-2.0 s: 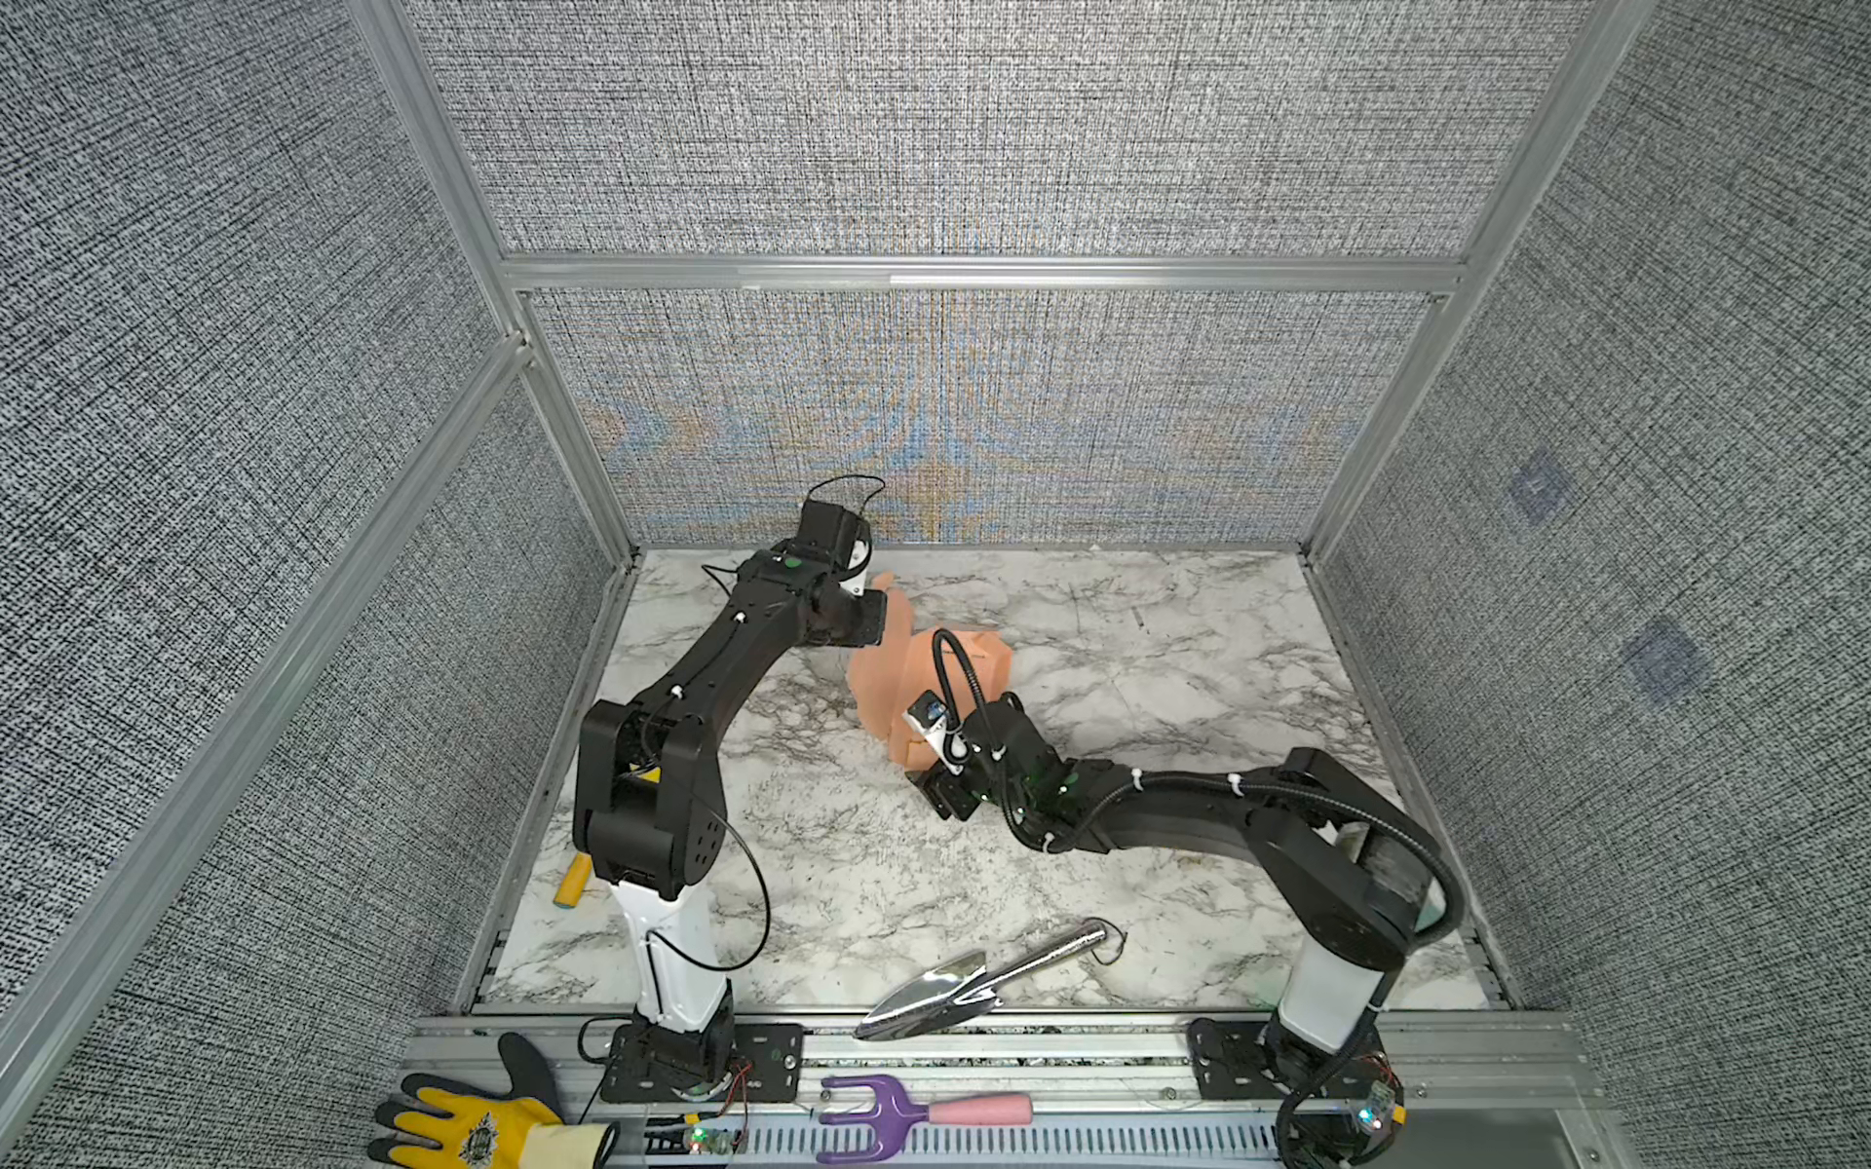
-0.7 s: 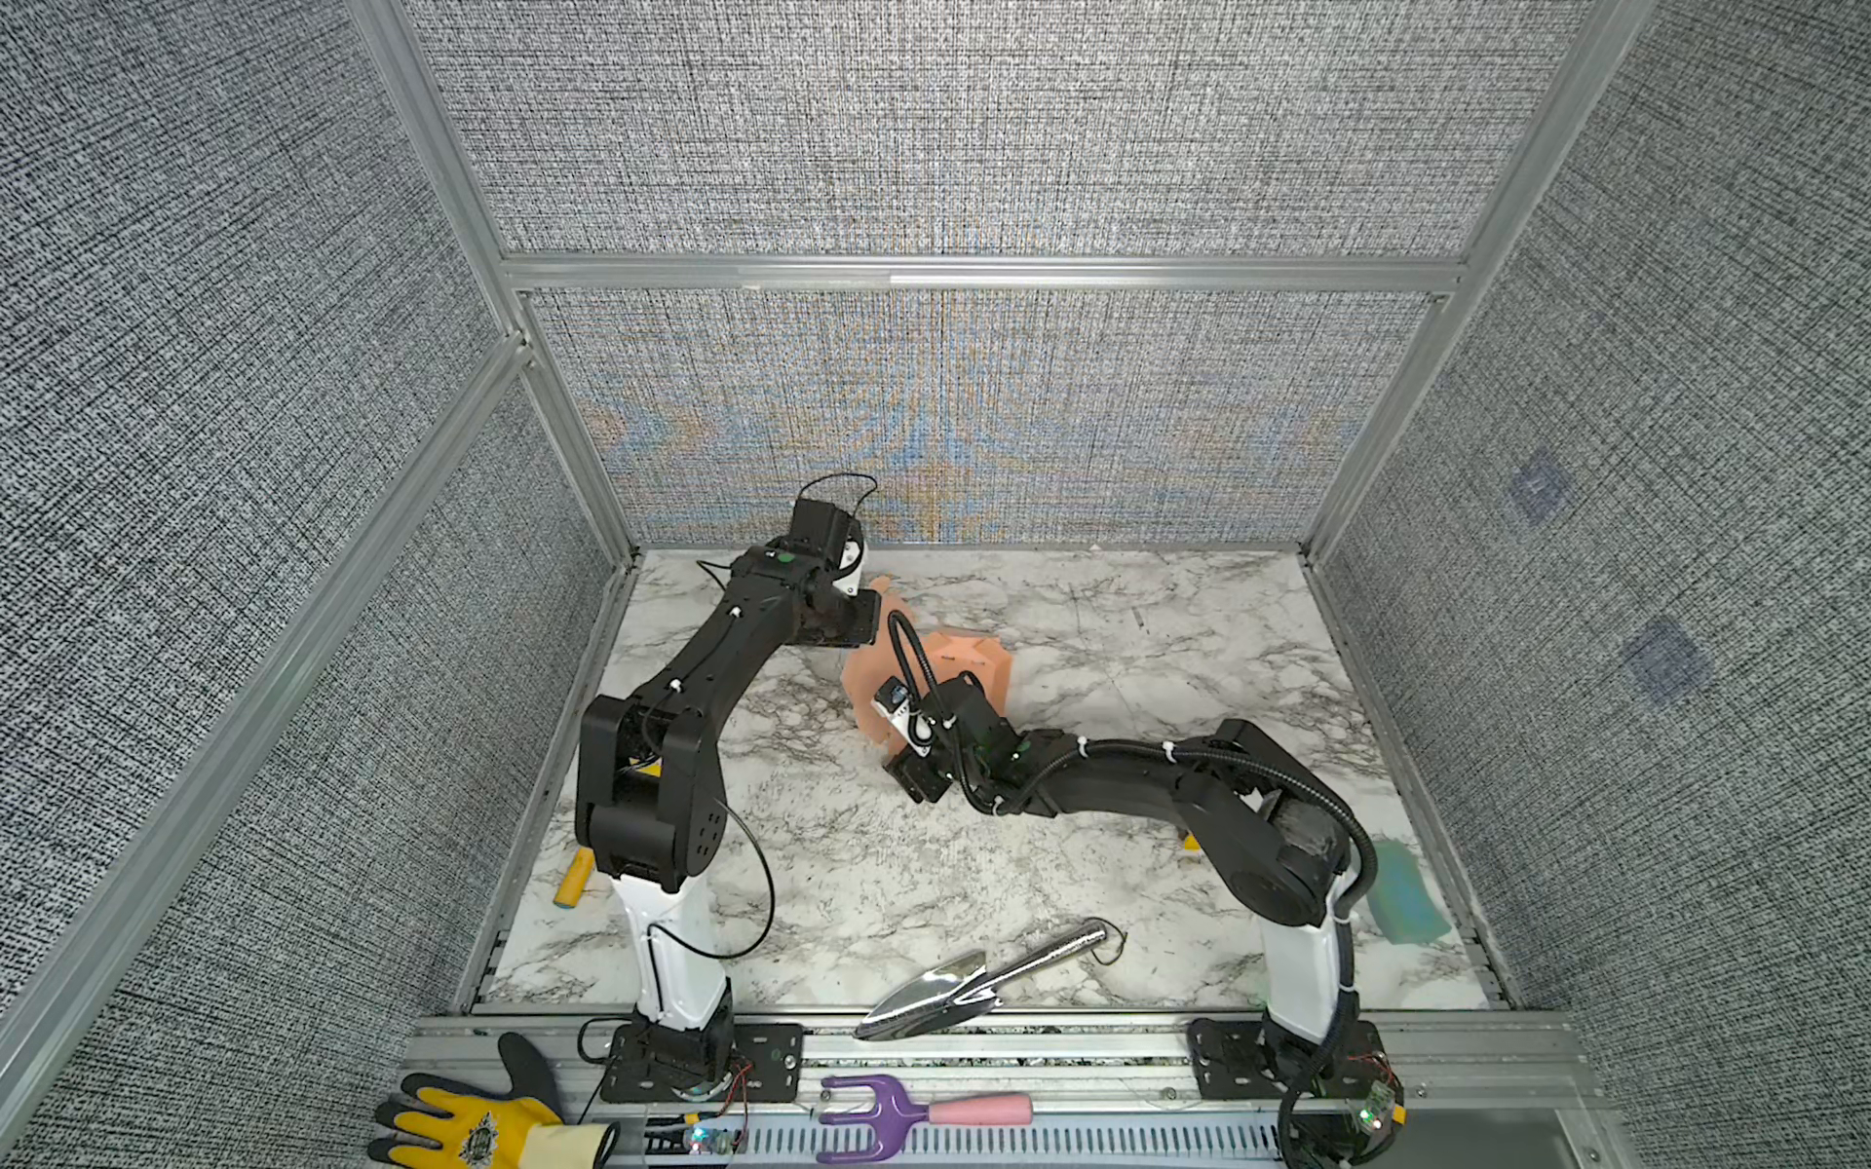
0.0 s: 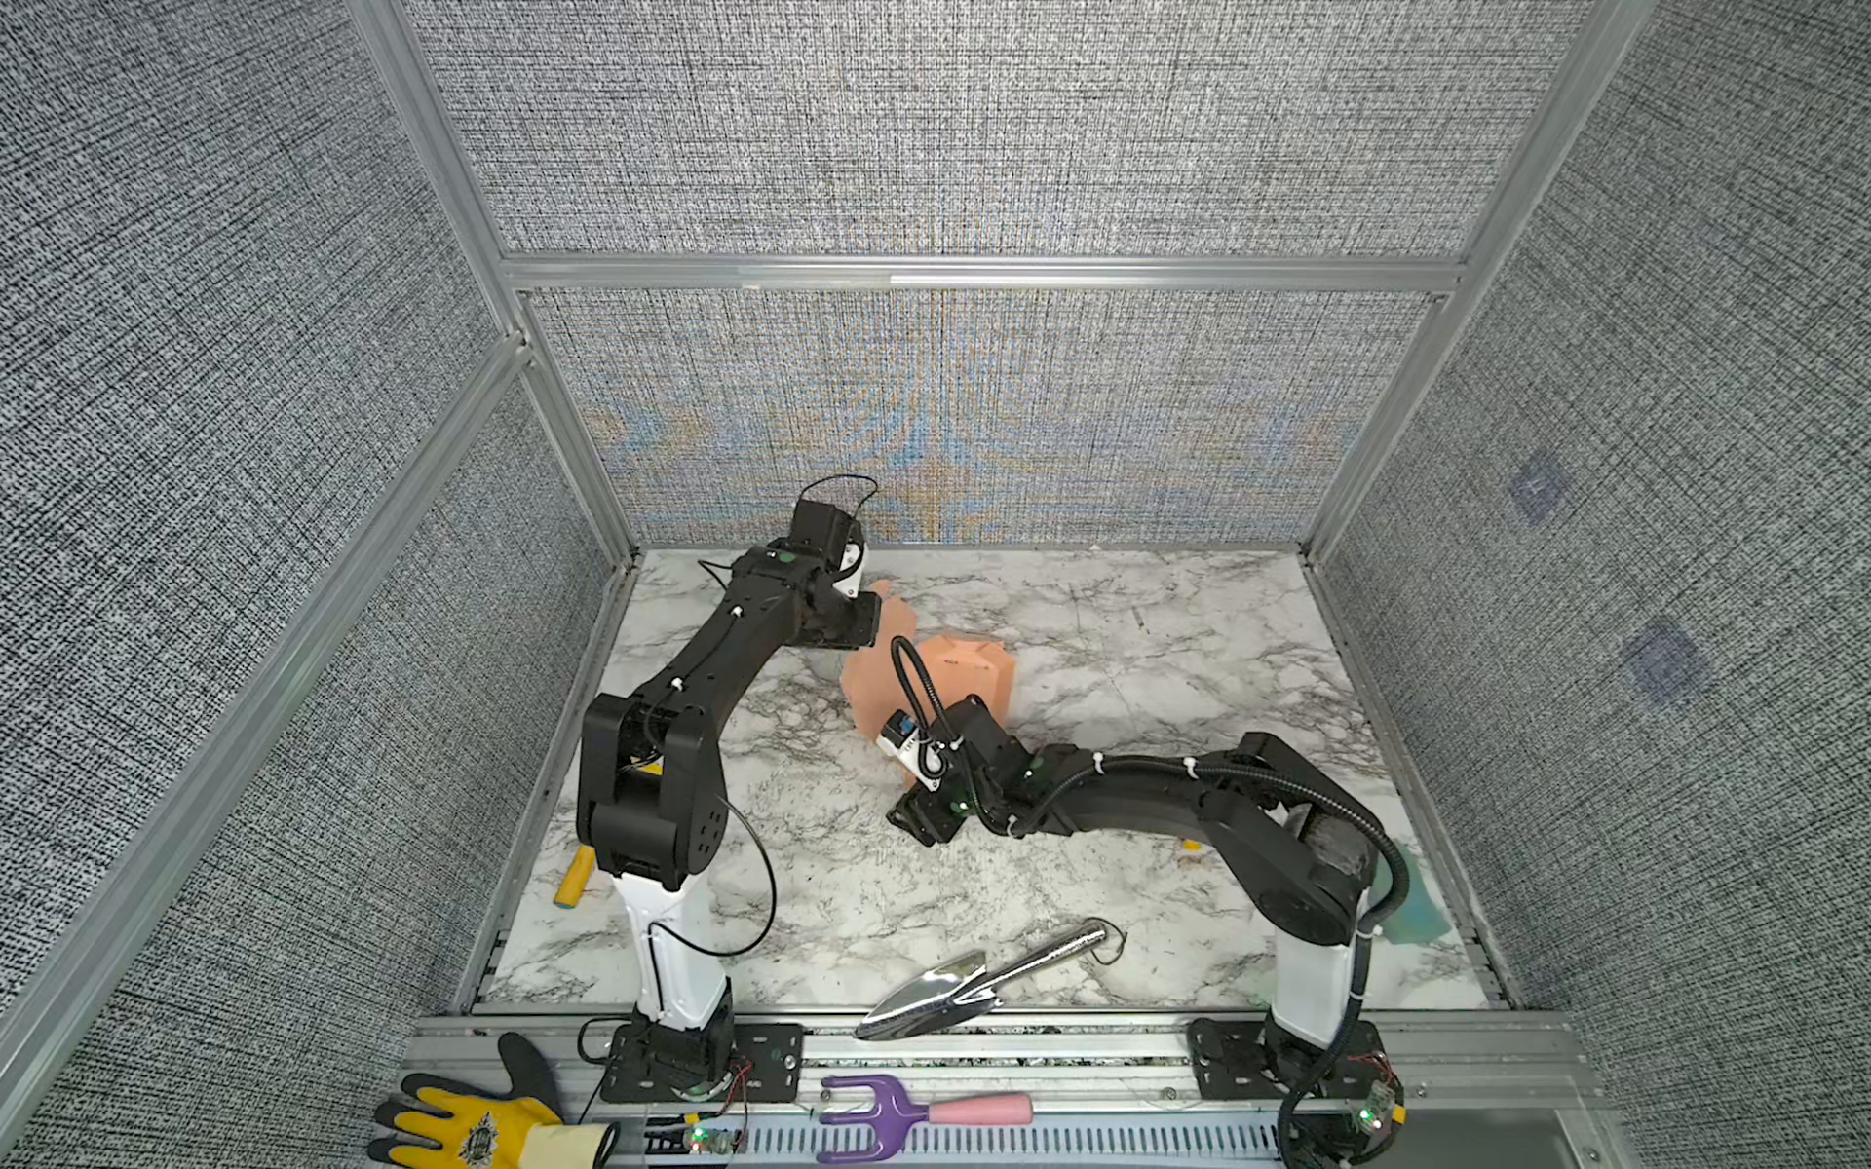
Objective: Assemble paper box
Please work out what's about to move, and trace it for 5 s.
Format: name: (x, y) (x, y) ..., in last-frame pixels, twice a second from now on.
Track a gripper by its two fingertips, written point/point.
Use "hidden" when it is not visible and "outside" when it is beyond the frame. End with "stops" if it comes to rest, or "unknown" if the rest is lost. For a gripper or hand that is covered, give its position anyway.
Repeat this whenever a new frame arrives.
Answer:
robot's right gripper: (889, 818)/(917, 784) (897, 784)/(927, 752) (931, 720)/(963, 697) (945, 756)/(973, 733) (913, 765)/(938, 738) (909, 731)/(936, 706) (929, 742)/(953, 717) (919, 763)/(940, 734) (907, 767)/(927, 738) (902, 760)/(916, 739) (916, 745)/(923, 735)

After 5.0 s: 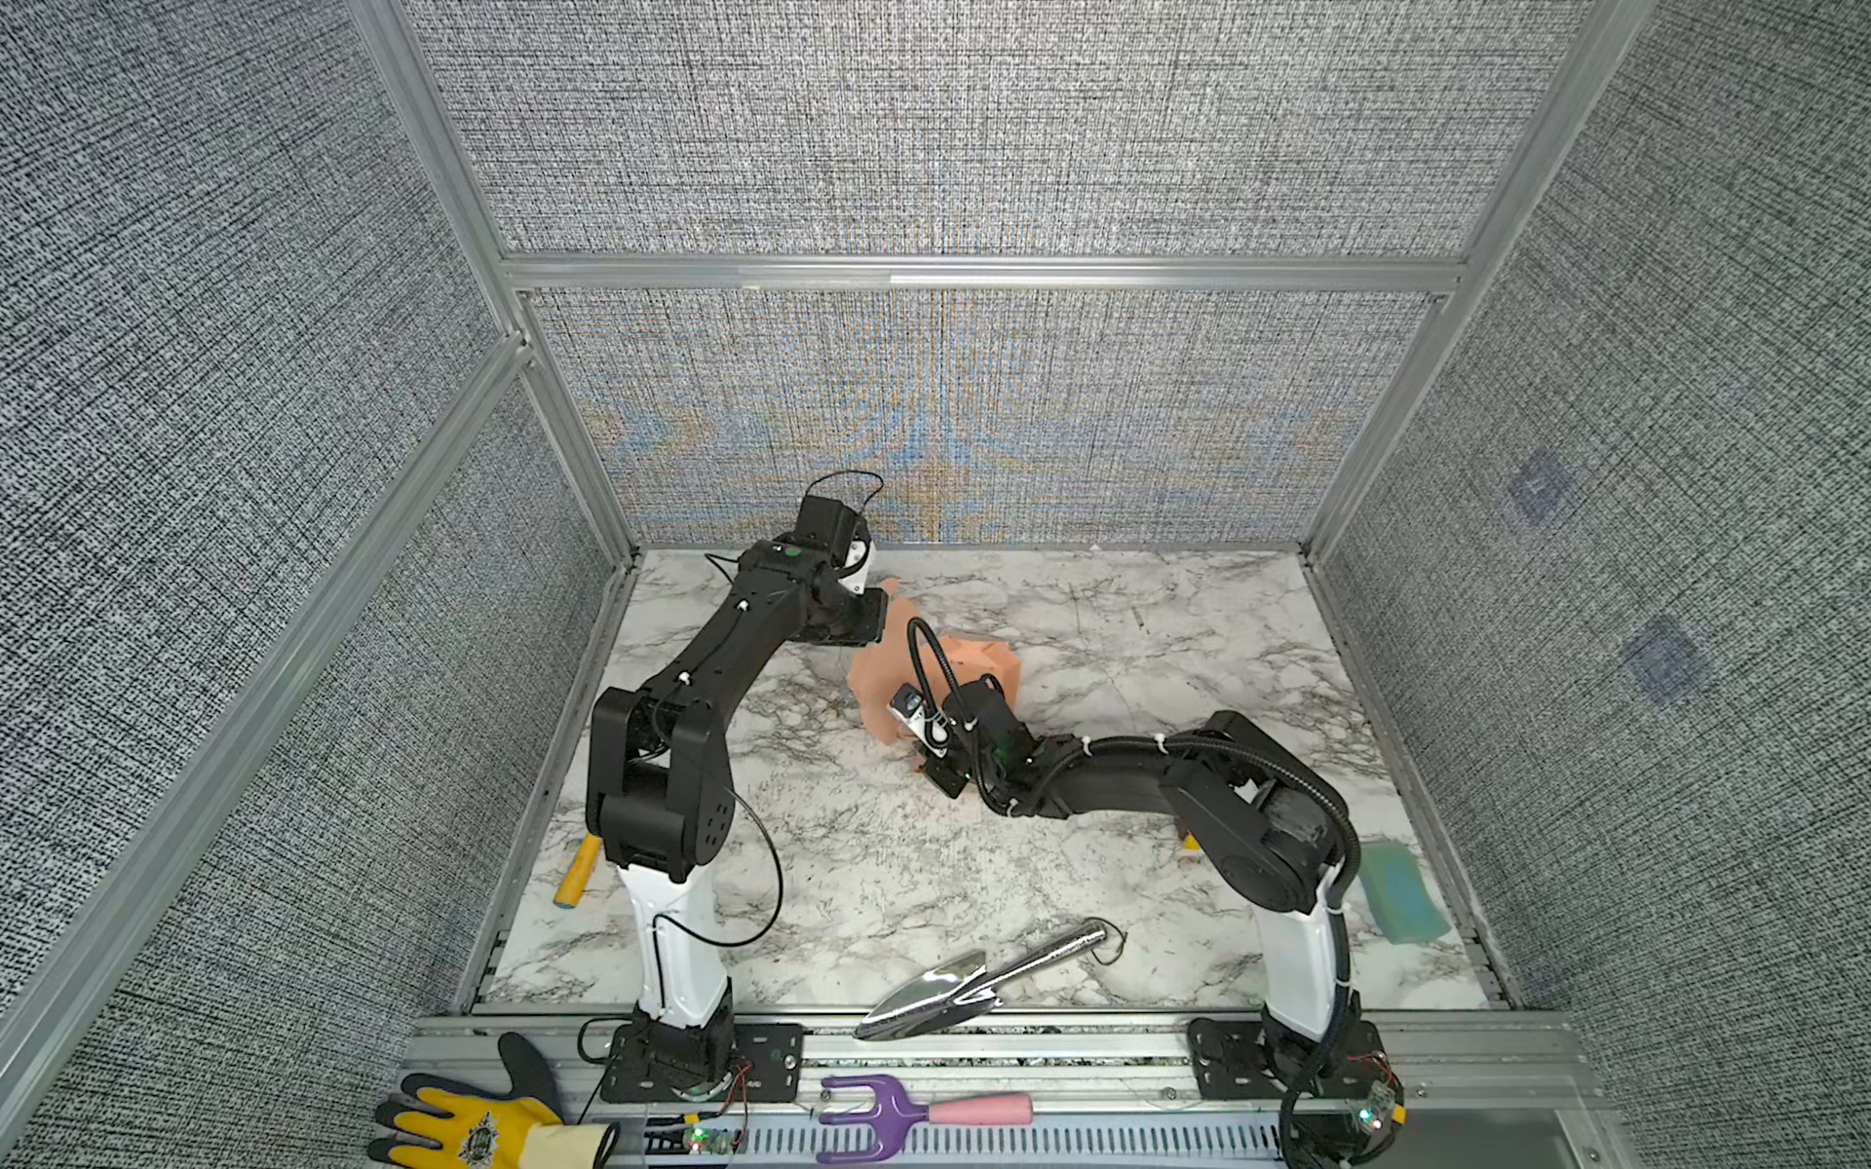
salmon-pink paper box: (927, 687) (933, 687) (941, 690) (941, 693) (951, 697) (961, 698) (969, 696) (978, 698) (983, 696) stops
robot's left gripper: (871, 633)/(873, 633) (875, 628)/(876, 628) (886, 630)/(888, 630) (884, 641)/(885, 641) (883, 639)/(884, 639) (897, 632)/(898, 632) (918, 630)/(919, 630) (921, 633)/(922, 633) (927, 621)/(928, 621) (945, 626)/(946, 626) (964, 629)/(965, 629)
robot's right gripper: (916, 745)/(923, 735) (925, 733)/(932, 724) (923, 725)/(930, 717) (938, 708)/(959, 688) (1025, 701)/(1053, 691) (1016, 713)/(1042, 716) (1002, 702)/(1027, 705) (1028, 689)/(1056, 693) (1033, 706)/(1059, 714) (1015, 691)/(1040, 699) (1013, 690)/(1040, 696)

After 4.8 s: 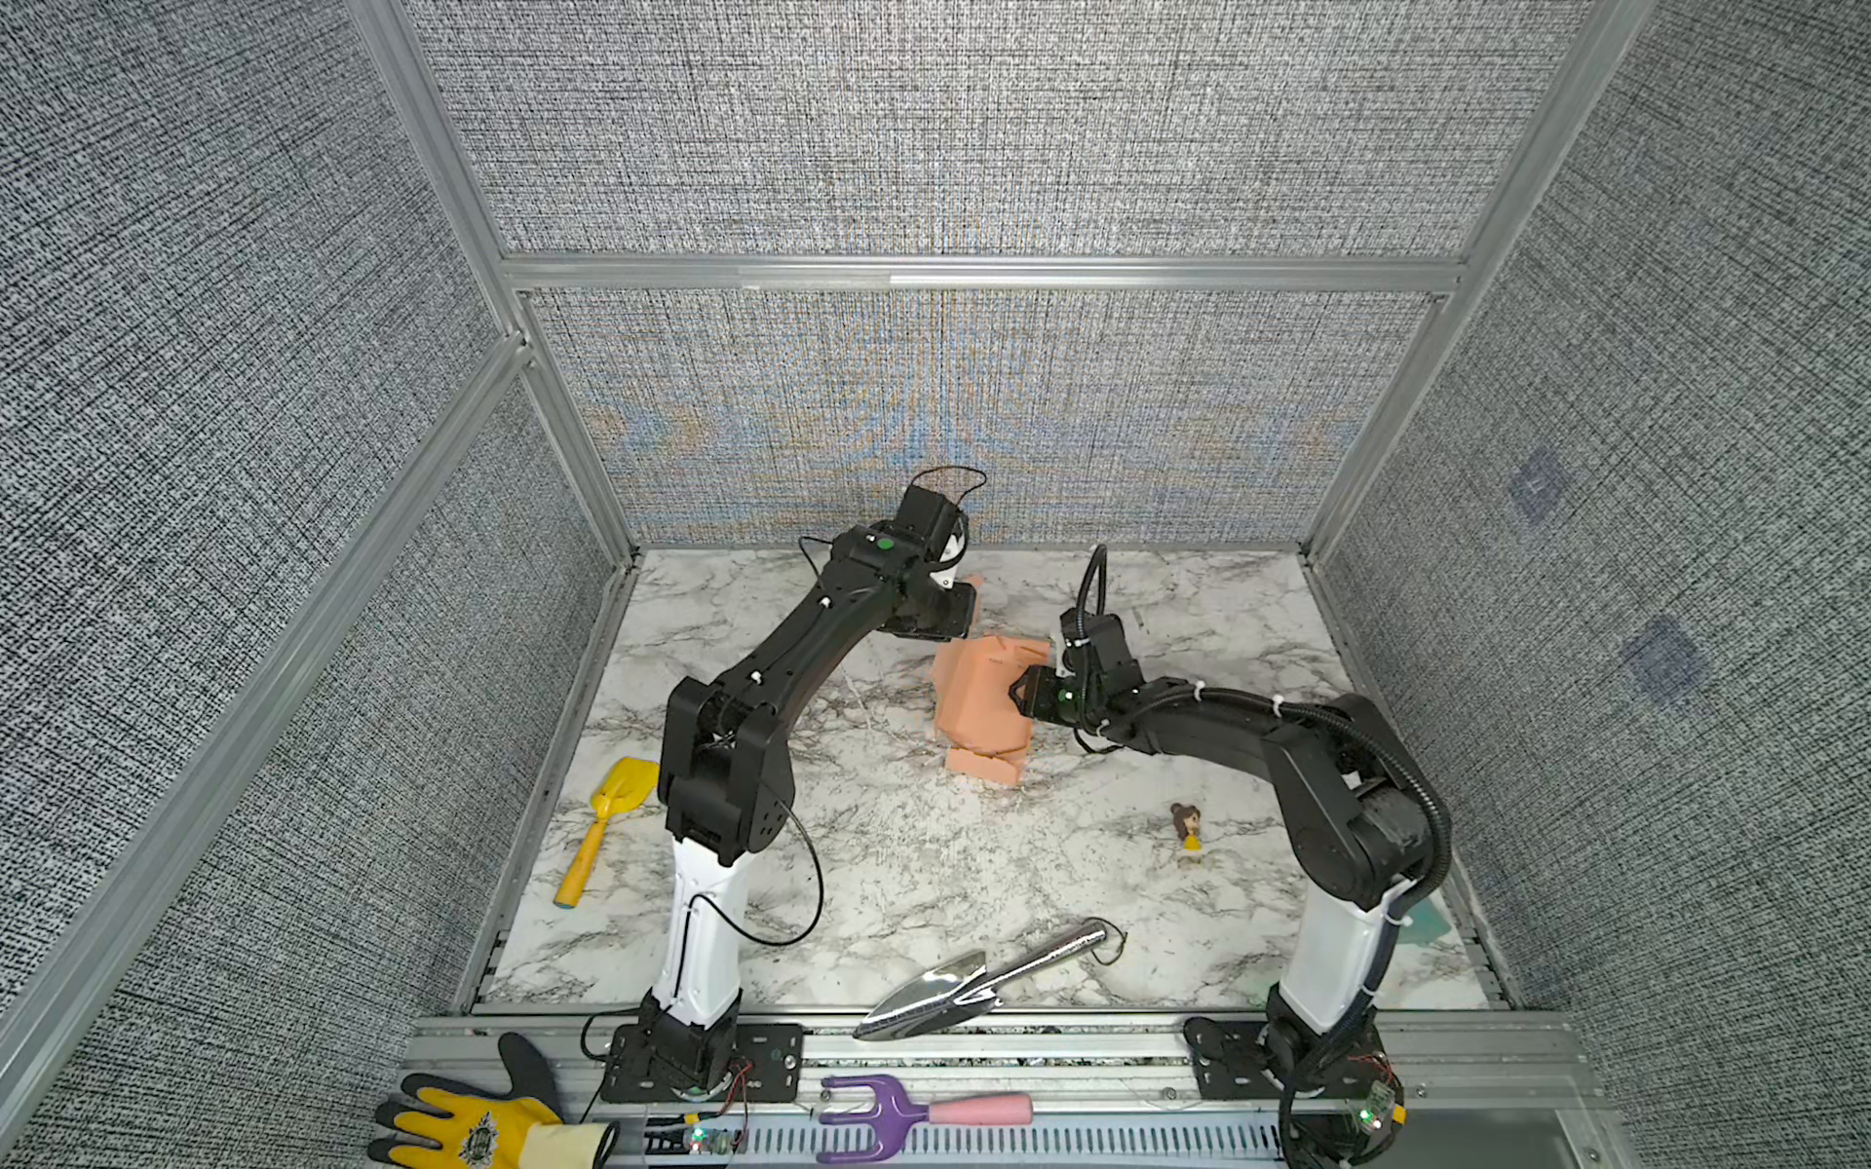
robot's left gripper: (956, 628)/(957, 628) (974, 634)/(976, 634) (981, 636)/(983, 636) (981, 641)/(982, 641) (988, 639)/(990, 639) (994, 638)/(995, 638) (997, 646)/(998, 646) (986, 645)/(1008, 646) (975, 649)/(1003, 648) (944, 662)/(978, 657) (947, 655)/(979, 649)

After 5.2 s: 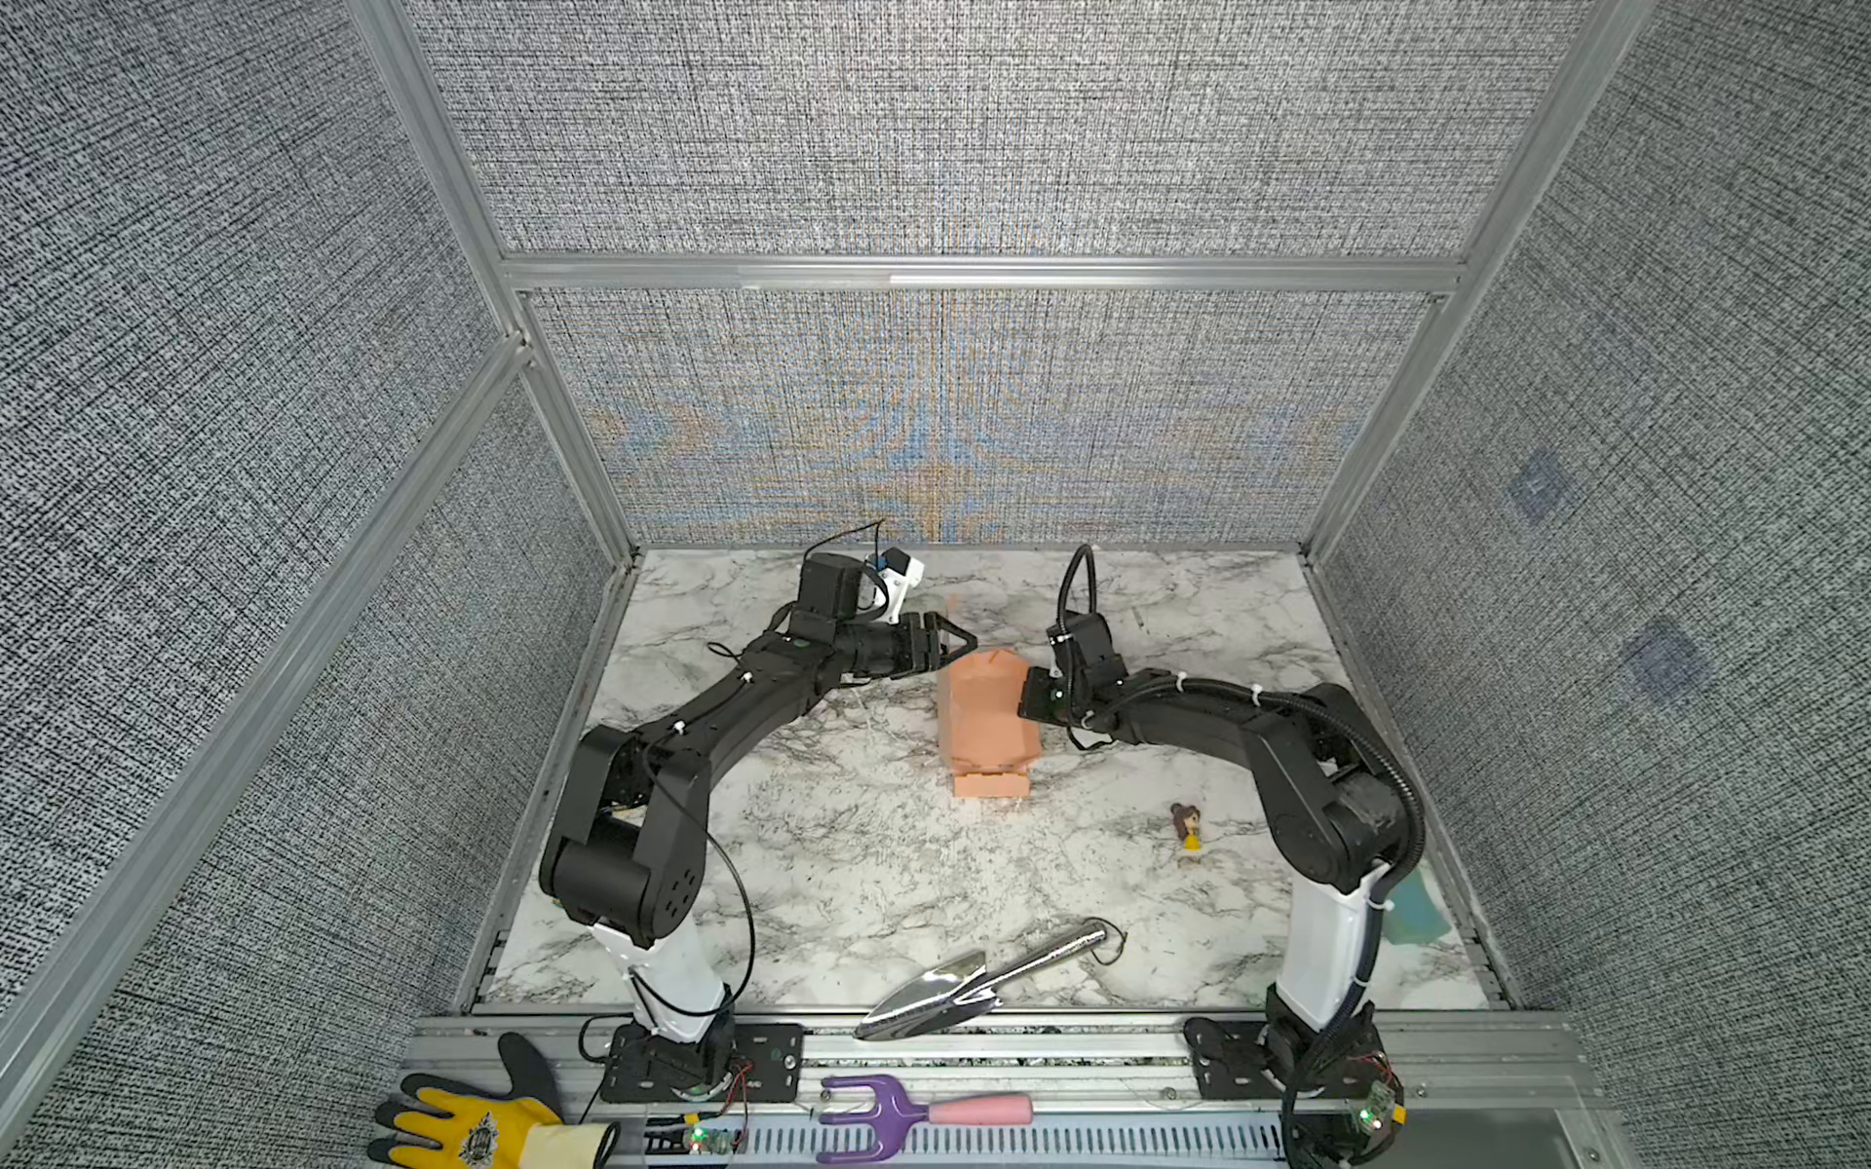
robot's left gripper: (947, 649)/(974, 642) (952, 643)/(961, 639) (949, 650)/(950, 649) (943, 671)/(943, 671) (929, 715)/(933, 714) (923, 726)/(940, 718) stops

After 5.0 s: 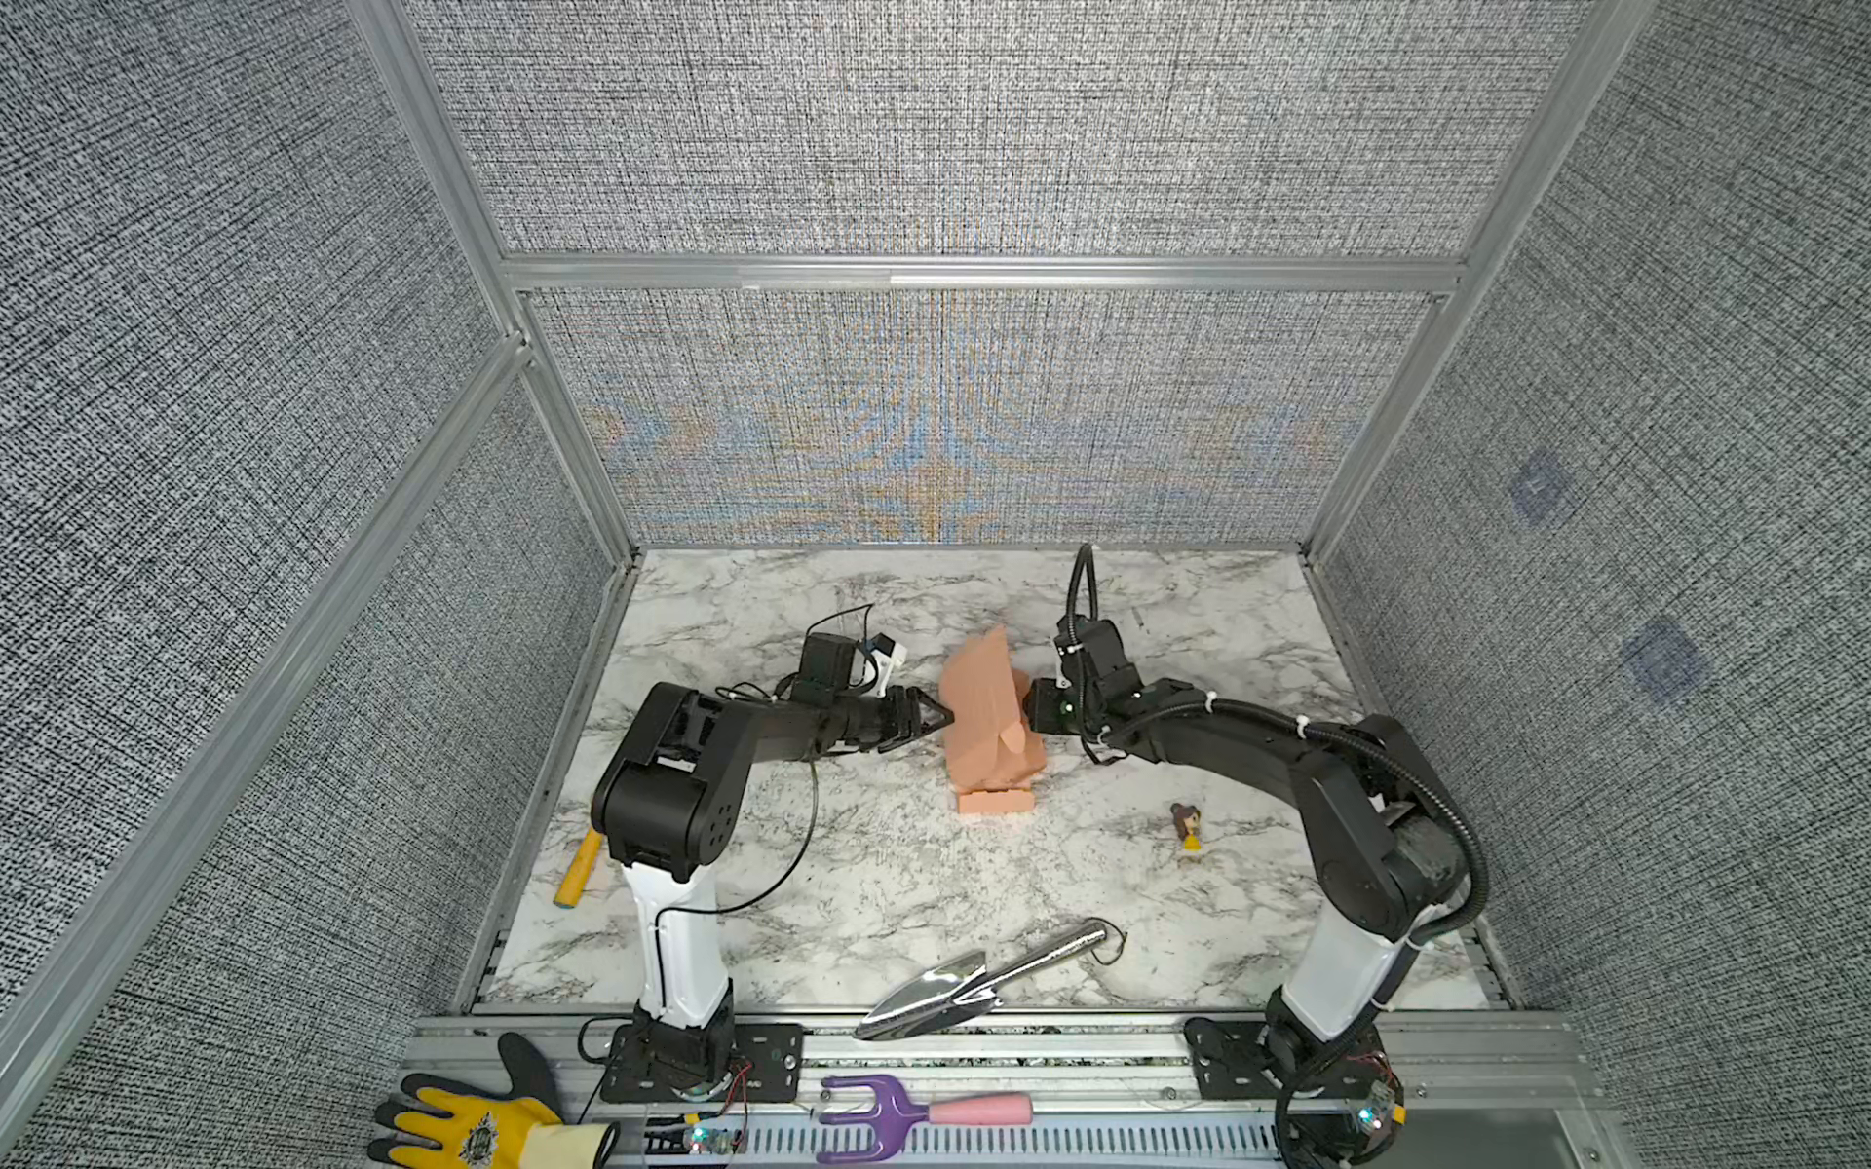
robot's left gripper: (931, 728)/(953, 718) (929, 727)/(953, 717) (929, 729)/(953, 719) (929, 728)/(953, 718) (930, 728)/(953, 719) (931, 730)/(954, 720) (932, 730)/(954, 720) (933, 729)/(955, 719) (929, 730)/(956, 718) (914, 729)/(951, 712) (895, 764)/(935, 746)
robot's right gripper: (1024, 704)/(1050, 706) (1034, 741)/(1069, 736) (1048, 748)/(1080, 751) (1049, 751)/(1077, 754) (1046, 731)/(1063, 735) (1042, 716)/(1057, 719) (1017, 709)/(1033, 711) (1011, 712)/(1027, 713) (1006, 712)/(1022, 713) (1021, 688)/(1044, 688) (1010, 656)/(1032, 649)

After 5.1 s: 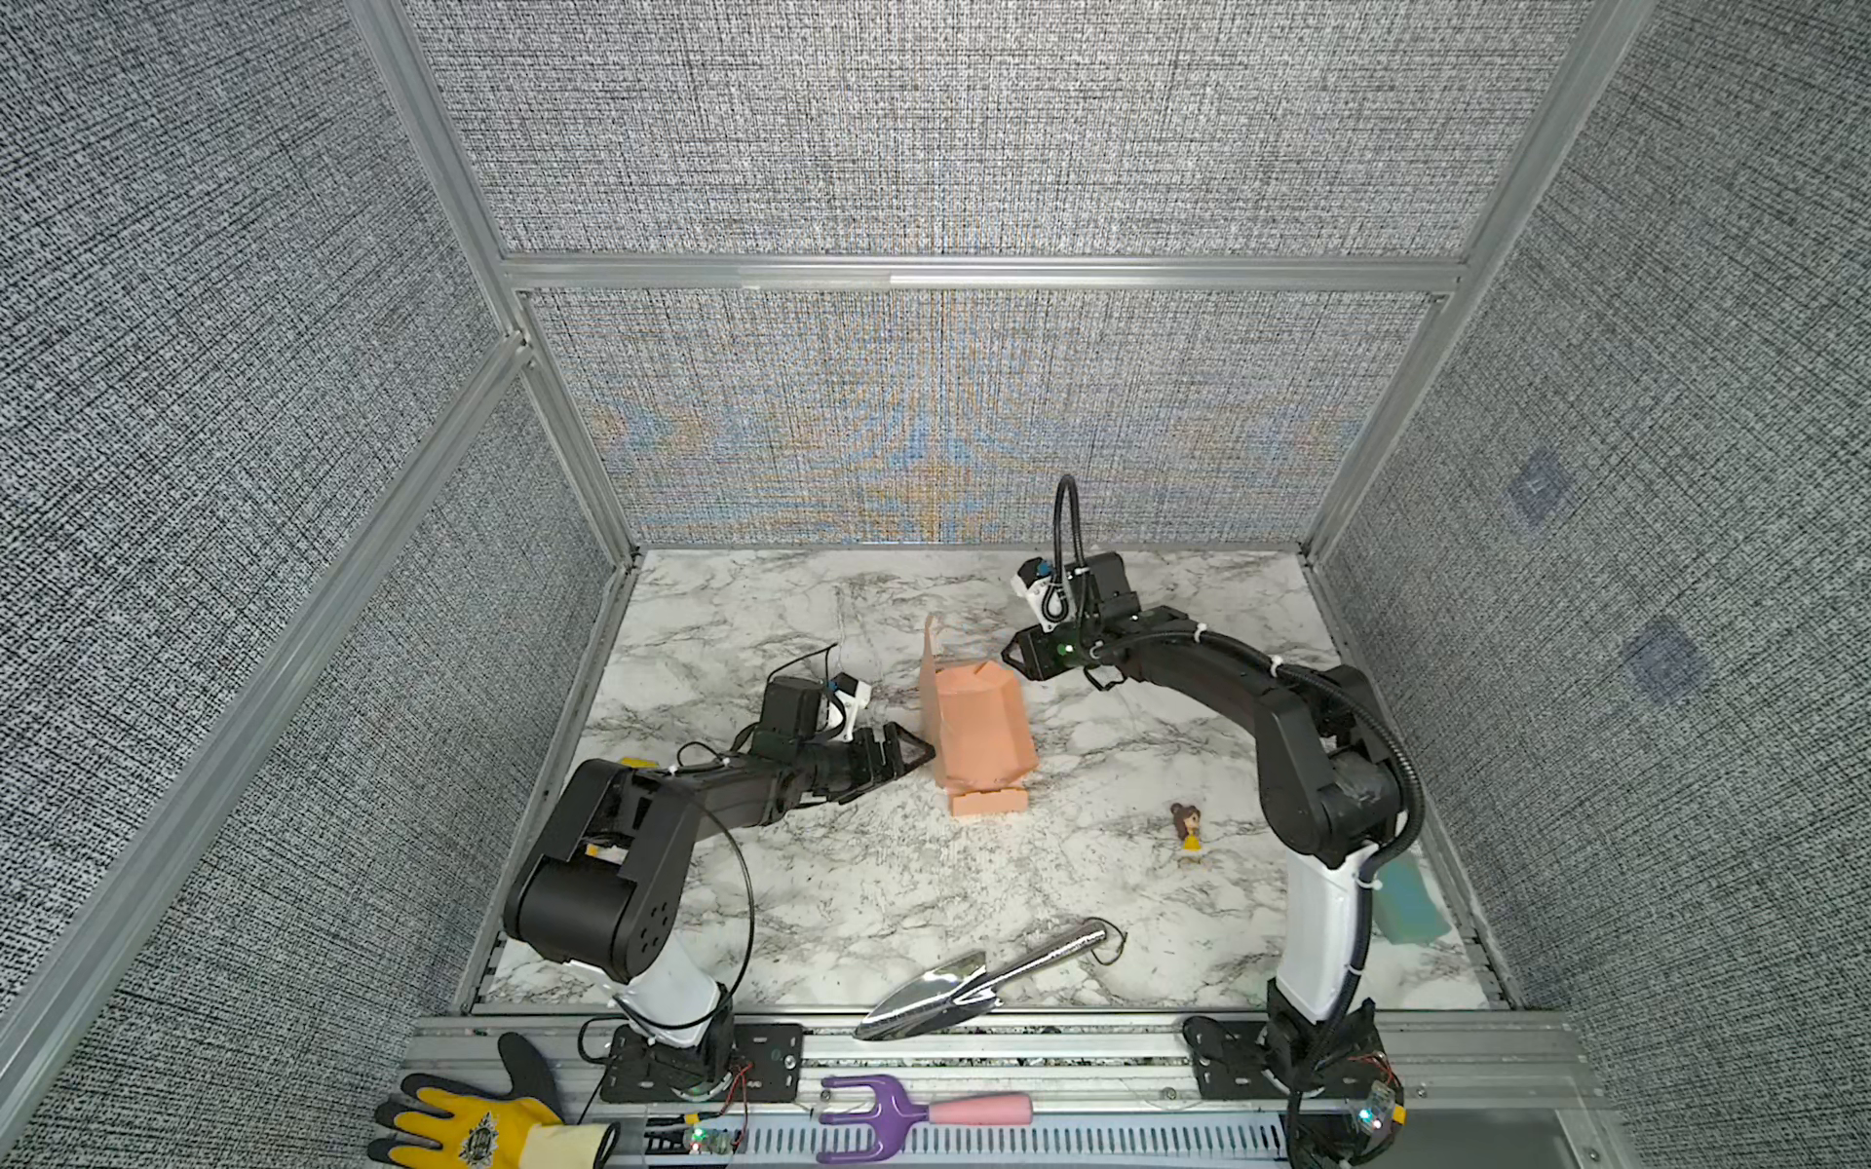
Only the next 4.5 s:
robot's left gripper: (891, 773)/(932, 754) (886, 763)/(927, 743) (884, 764)/(925, 743) (884, 762)/(924, 742) (882, 751)/(923, 729) (880, 737)/(919, 713) (879, 736)/(919, 712) (866, 730)/(908, 706) (847, 753)/(892, 729) (851, 779)/(892, 757)
robot's right gripper: (1003, 656)/(1025, 647) (984, 644)/(1004, 631) (970, 669)/(988, 648) (973, 660)/(983, 648) (976, 652)/(977, 651) (1003, 647)/(1004, 646) (1030, 653)/(1031, 652) (1054, 688)/(1054, 688) (1064, 706)/(1064, 706) (1062, 703)/(1062, 703)

